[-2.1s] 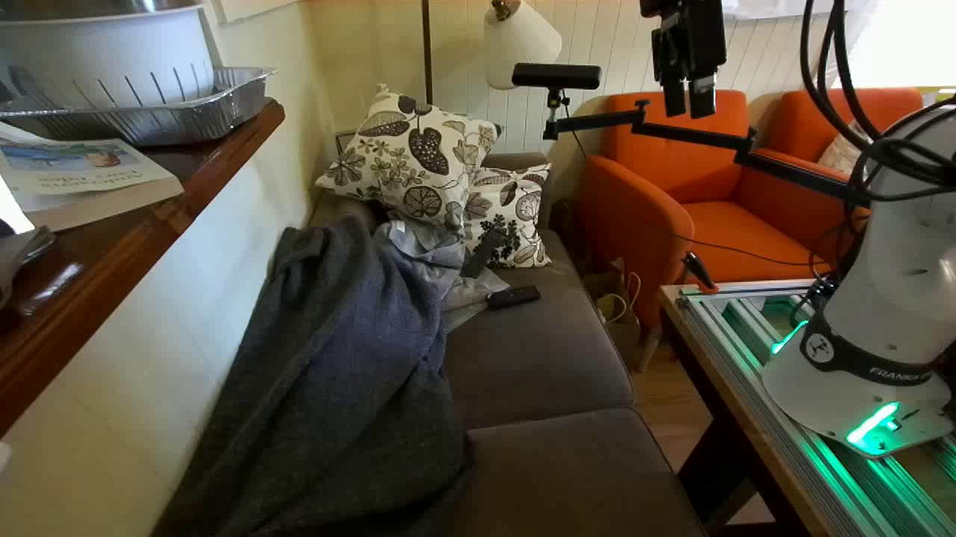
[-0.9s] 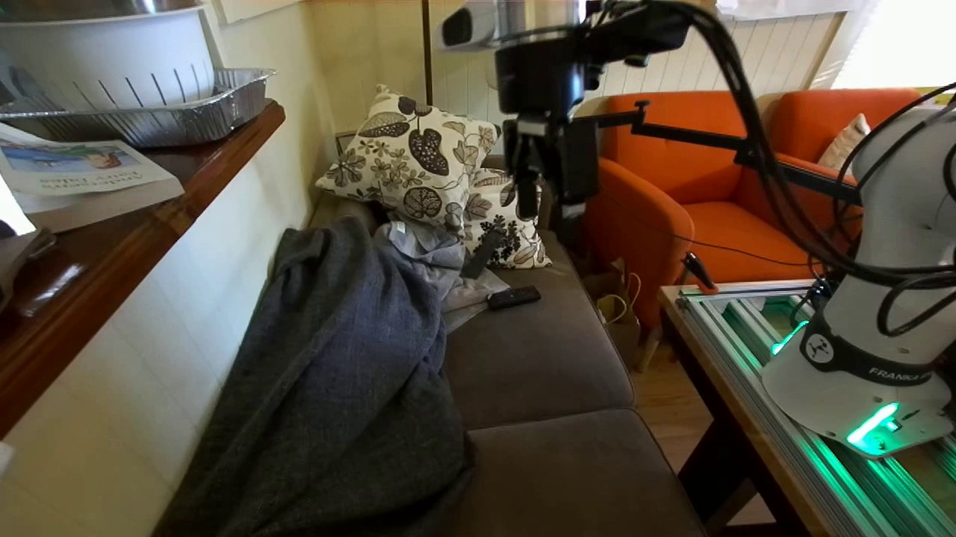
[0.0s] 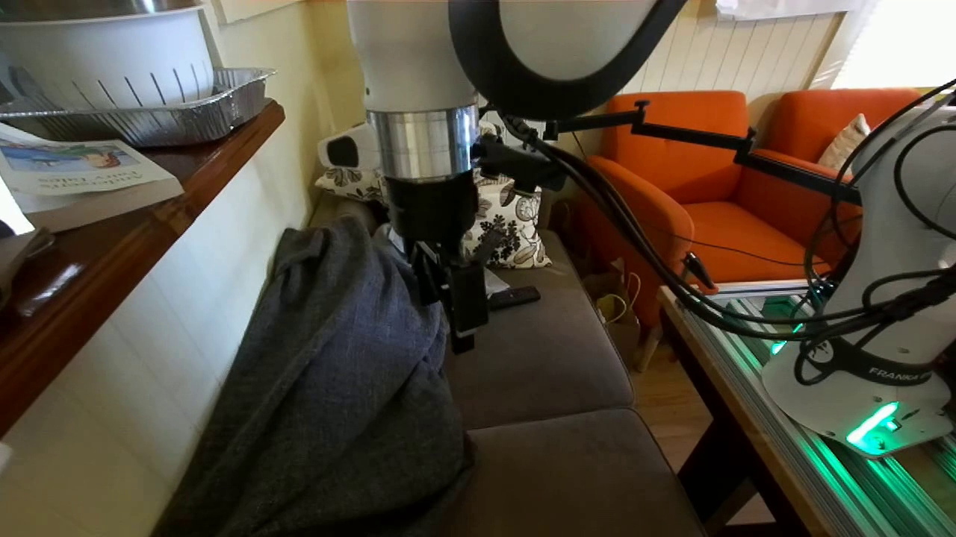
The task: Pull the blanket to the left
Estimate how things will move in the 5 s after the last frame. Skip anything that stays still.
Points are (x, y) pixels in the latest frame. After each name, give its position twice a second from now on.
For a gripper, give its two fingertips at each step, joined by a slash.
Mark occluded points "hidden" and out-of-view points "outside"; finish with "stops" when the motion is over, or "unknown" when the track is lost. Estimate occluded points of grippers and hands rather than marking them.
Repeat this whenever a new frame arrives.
gripper: (431, 301)/(461, 344) (409, 446)/(458, 515) (440, 476)/outside (427, 504)/outside outside outside outside outside outside outside outside

